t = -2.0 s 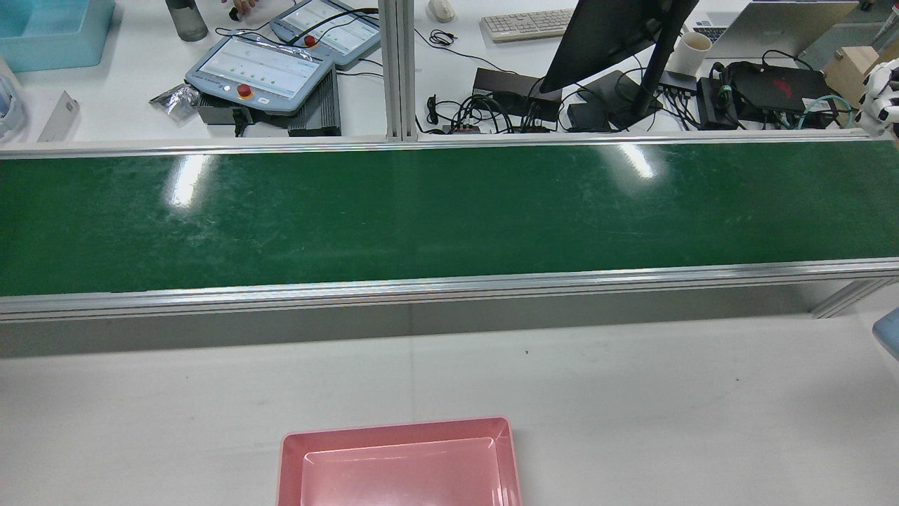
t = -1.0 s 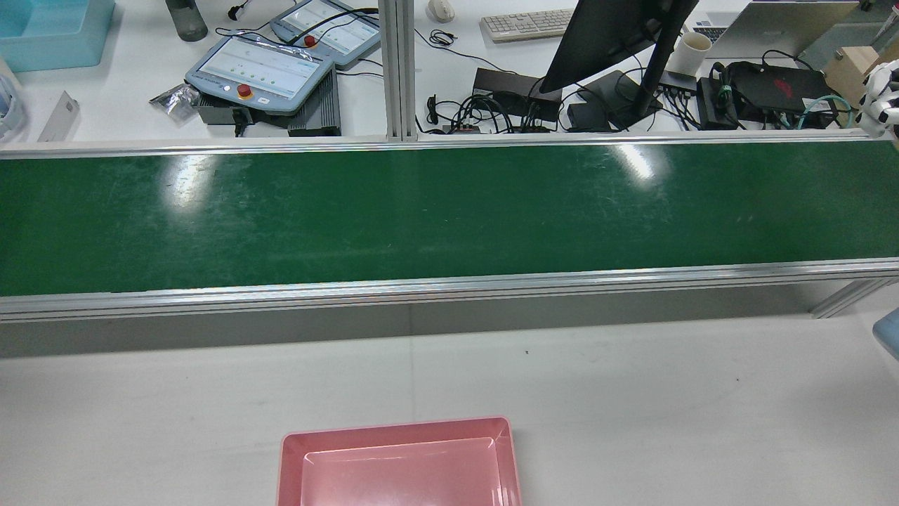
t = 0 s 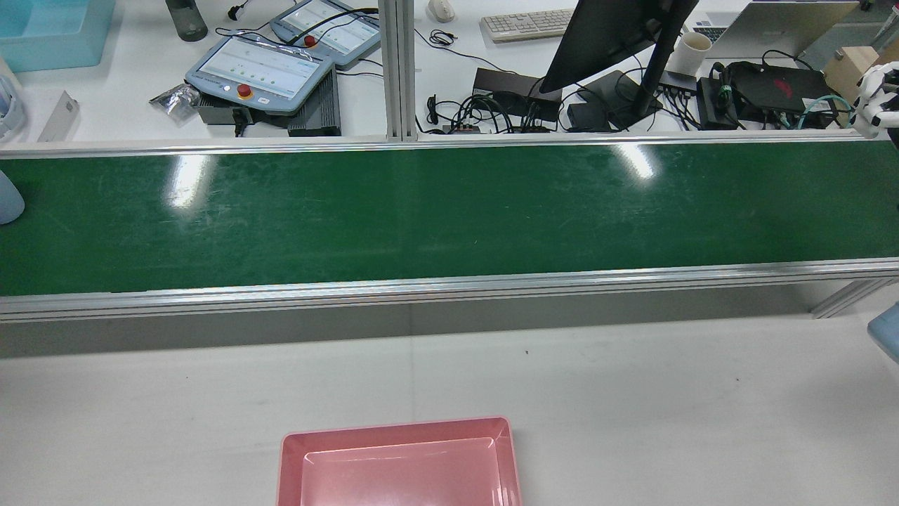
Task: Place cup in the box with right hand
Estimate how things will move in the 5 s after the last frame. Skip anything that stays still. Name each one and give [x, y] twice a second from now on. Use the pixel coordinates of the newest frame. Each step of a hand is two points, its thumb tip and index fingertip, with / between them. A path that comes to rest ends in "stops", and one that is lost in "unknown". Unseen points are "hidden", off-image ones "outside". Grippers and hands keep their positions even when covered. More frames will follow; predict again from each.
blue plastic cup: [0, 191] [20, 183] [48, 181] [89, 180] [130, 179] [174, 177] [216, 176] [257, 174] [295, 173] [339, 172] [388, 171]
right robot hand: [854, 118]/[860, 87] [848, 115]/[855, 83] [846, 115]/[851, 82] [843, 115]/[847, 82] [837, 117]/[841, 84] [830, 121]/[834, 89] [825, 118]/[827, 87] [822, 117]/[825, 86] [824, 117]/[827, 85] [830, 117]/[833, 84] [816, 120]/[803, 60]

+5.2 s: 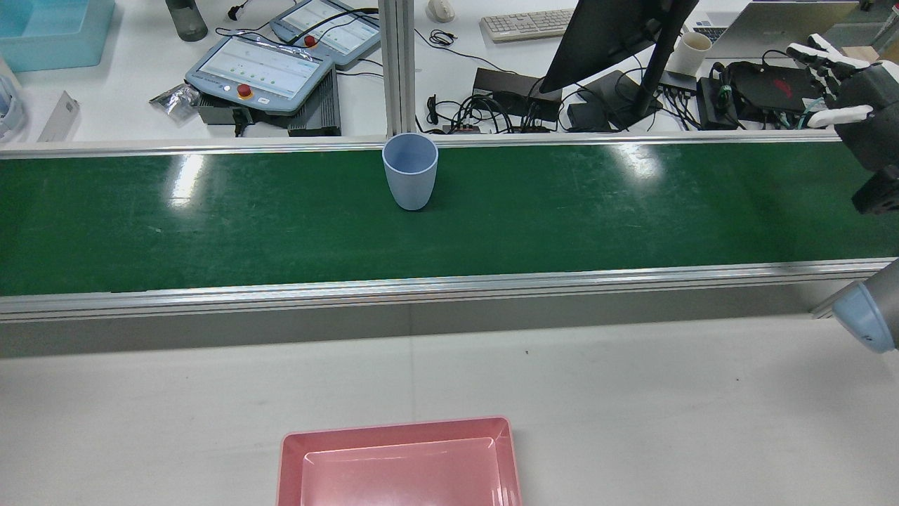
blue plastic cup: [410, 170] [436, 169] [468, 168] [510, 167] [563, 166] [589, 164] [635, 164] [672, 164] [694, 159] [710, 149] [701, 124]
right robot hand: [809, 122]/[788, 48] [791, 131]/[783, 44] [776, 144]/[765, 52] [759, 155]/[738, 69] [733, 167]/[705, 88] [728, 166]/[702, 91] [720, 180]/[692, 102] [715, 184]/[685, 111] [707, 176]/[684, 115] [698, 164]/[686, 118] [674, 139]/[667, 97]

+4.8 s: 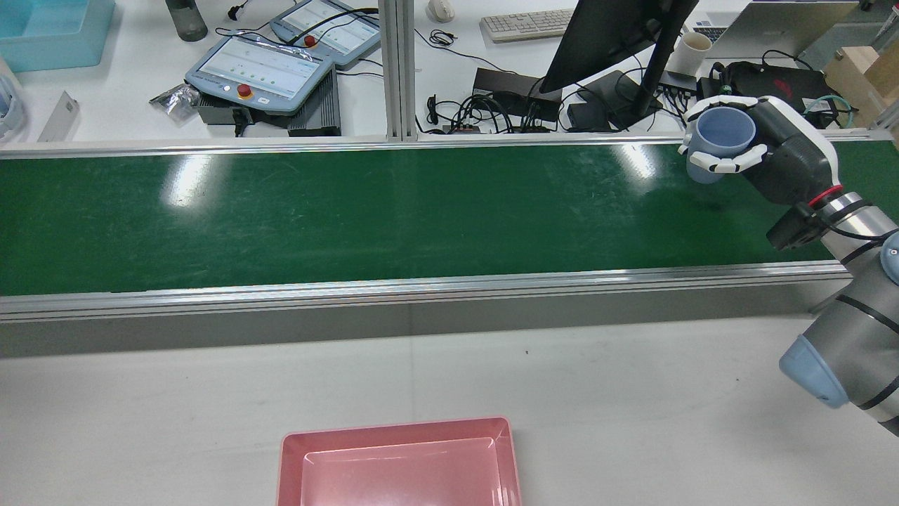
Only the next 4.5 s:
blue plastic cup: [719, 143] [670, 116] [517, 231] [429, 426] [422, 457] [426, 492] [454, 485] [474, 477] stops
right robot hand: [692, 157]/[687, 119] [644, 134]/[633, 88] [497, 271]/[469, 223] [414, 473]/[378, 424] [400, 496]/[352, 433] [422, 505]/[340, 440] [441, 482]/[351, 419] [512, 241]/[479, 172] [691, 122]/[661, 53] [769, 114]/[776, 42]

